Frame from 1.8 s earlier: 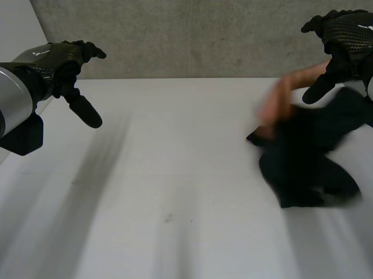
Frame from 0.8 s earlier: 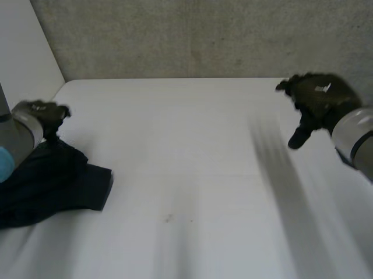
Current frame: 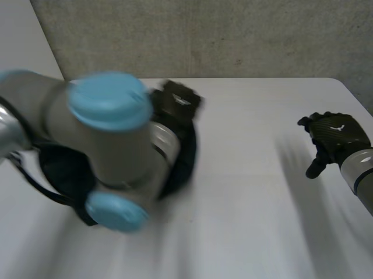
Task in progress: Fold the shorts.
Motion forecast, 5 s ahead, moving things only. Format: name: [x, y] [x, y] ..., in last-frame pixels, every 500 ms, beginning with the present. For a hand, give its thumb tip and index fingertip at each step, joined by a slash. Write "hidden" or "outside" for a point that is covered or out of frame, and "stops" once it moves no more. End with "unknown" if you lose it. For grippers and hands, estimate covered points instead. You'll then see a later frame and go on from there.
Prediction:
dark shorts: [119, 163] [162, 189] [162, 189] [167, 174] [174, 161] [182, 158] [183, 155] [185, 141] [184, 122] [191, 117] [192, 140]
left black-gloved robot hand: [185, 129]/[199, 103] [160, 149]/[186, 102] [95, 141]/[115, 107] [171, 113]/[187, 84] [217, 95]/[232, 64] [149, 133]/[167, 79] [115, 217]/[125, 168] [119, 170]/[128, 136] [107, 78]/[114, 59] [123, 43]/[129, 16] [128, 112]/[140, 72]
right black-gloved robot hand: [310, 175]/[299, 123] [297, 176]/[280, 123] [242, 184]/[216, 131] [240, 184]/[223, 147] [247, 185]/[237, 155] [275, 194]/[259, 143] [258, 203]/[232, 155] [258, 160]/[241, 127] [278, 84]/[267, 60] [271, 58]/[262, 28] [268, 141]/[255, 96]

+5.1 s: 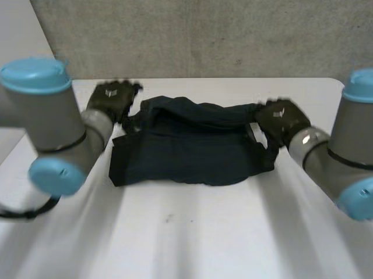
dark shorts: [192, 145] [192, 144] [193, 139] [194, 135] [195, 142] [194, 157] [193, 168] [188, 167] [182, 166] [185, 198] [188, 163]
left black-gloved robot hand: [128, 129]/[140, 87] [136, 175]/[144, 135] [141, 181]/[147, 146] [140, 164]/[146, 136] [134, 158]/[140, 135] [125, 158]/[132, 136] [117, 163]/[125, 142] [112, 193]/[123, 167] [107, 223]/[121, 193] [96, 243]/[116, 212] [142, 126]/[148, 107]
right black-gloved robot hand: [269, 162]/[255, 113] [262, 173]/[247, 138] [258, 173]/[244, 144] [258, 165]/[246, 138] [263, 163]/[251, 139] [269, 166]/[256, 143] [273, 172]/[260, 150] [268, 190]/[252, 165] [263, 208]/[244, 180] [287, 242]/[259, 213] [261, 146]/[248, 122]

